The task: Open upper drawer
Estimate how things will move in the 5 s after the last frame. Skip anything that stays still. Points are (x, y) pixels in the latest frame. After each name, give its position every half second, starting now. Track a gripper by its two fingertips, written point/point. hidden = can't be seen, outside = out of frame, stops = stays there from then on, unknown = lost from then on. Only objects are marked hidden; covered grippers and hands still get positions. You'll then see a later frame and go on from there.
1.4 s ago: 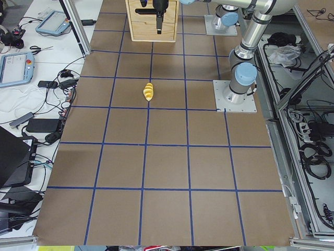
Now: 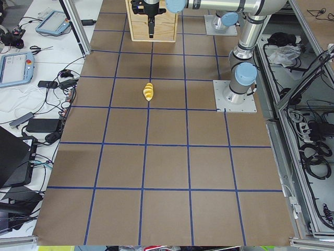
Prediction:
wooden drawer with black handle: (152, 9) (152, 9) (152, 9) (152, 9) (152, 9) (152, 9) (152, 9) (152, 11) (152, 12) (152, 16) (151, 20)
black robot gripper: (151, 38)/(151, 35) (144, 36)/(144, 33) (145, 32)/(145, 29) (148, 28)/(148, 25) (150, 23)/(150, 21) (150, 25)/(150, 23) (149, 27)/(149, 25) (148, 30)/(148, 28) (148, 33)/(148, 30) (147, 37)/(147, 35) (145, 43)/(145, 40)

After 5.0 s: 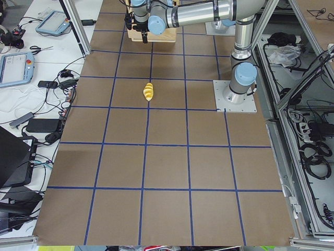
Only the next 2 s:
black robot gripper: (145, 43)/(145, 40) (145, 46)/(145, 43) (150, 42)/(150, 40) (156, 38)/(156, 36) (159, 36)/(159, 33)

